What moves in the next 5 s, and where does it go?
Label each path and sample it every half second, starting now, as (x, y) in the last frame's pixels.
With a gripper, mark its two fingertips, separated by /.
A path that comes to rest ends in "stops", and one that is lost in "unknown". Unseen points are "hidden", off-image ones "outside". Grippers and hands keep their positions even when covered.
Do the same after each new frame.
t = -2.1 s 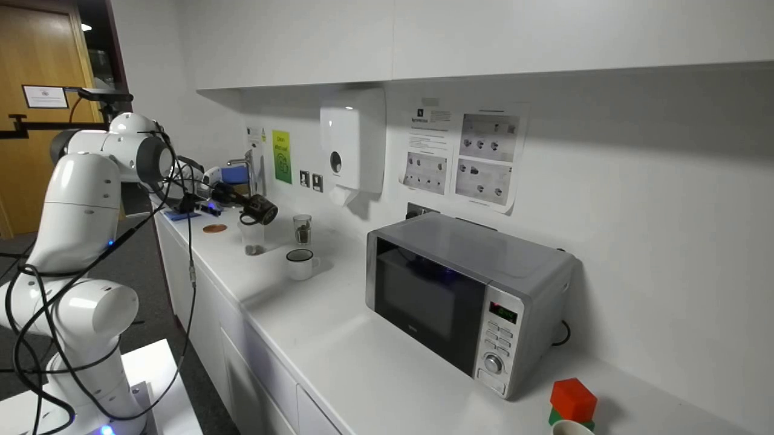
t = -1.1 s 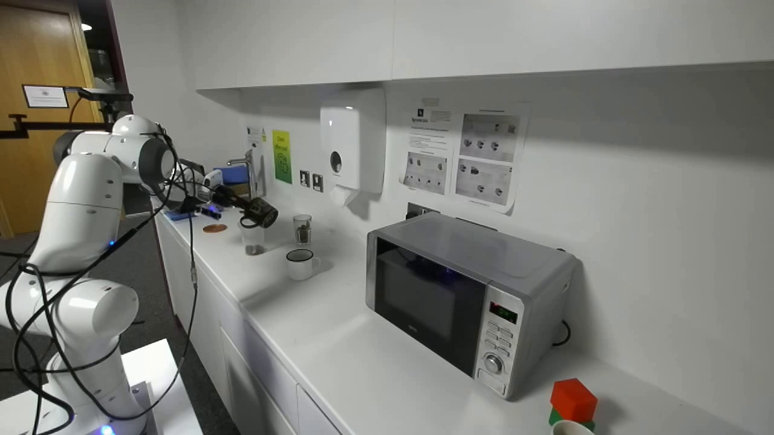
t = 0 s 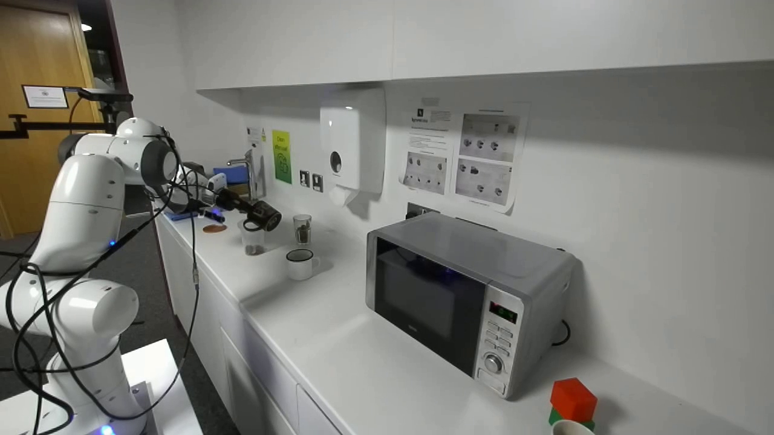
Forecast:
gripper: (264, 214)/(264, 214) (260, 211)/(261, 212) (257, 209)/(258, 210) (258, 210)/(259, 211) (258, 209)/(260, 210) (257, 206)/(258, 207) (254, 206)/(256, 207) stops

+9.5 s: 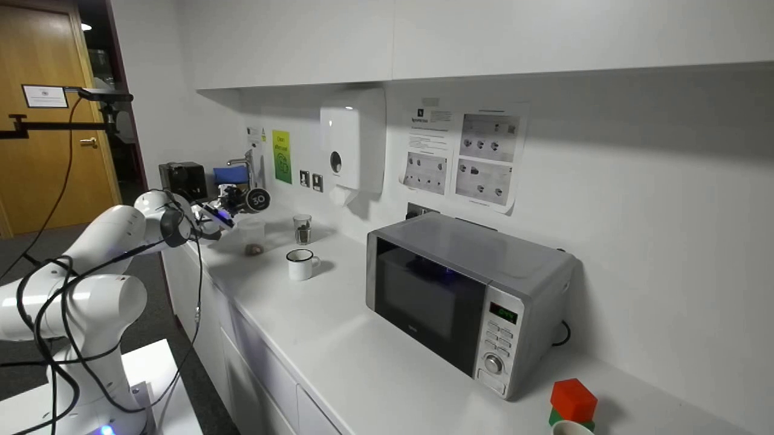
dark patterned mug: (255, 199) (254, 198) (252, 196) (250, 195) (250, 195) (253, 199) (260, 206) (264, 207) (267, 208) (270, 209) (273, 207)
gripper: (247, 191)/(249, 192) (245, 190)/(247, 191) (243, 187)/(245, 189) (242, 187)/(244, 188) (242, 185)/(244, 186) (245, 188)/(246, 189) (255, 195)/(257, 196) (265, 203)/(266, 205) (267, 204)/(268, 205) stops

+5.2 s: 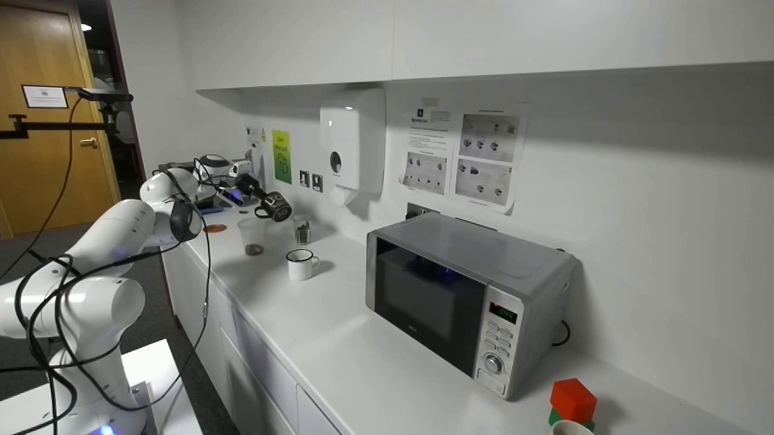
dark patterned mug: (275, 207) (275, 207) (275, 210) (277, 213) (281, 214) (286, 216) (291, 217) stops
gripper: (274, 203)/(275, 204) (274, 203)/(275, 204) (274, 203)/(275, 204) (274, 210)/(275, 210) (277, 209)/(278, 210) (281, 213)/(282, 213) (290, 218)/(291, 218) (293, 220)/(294, 220) stops

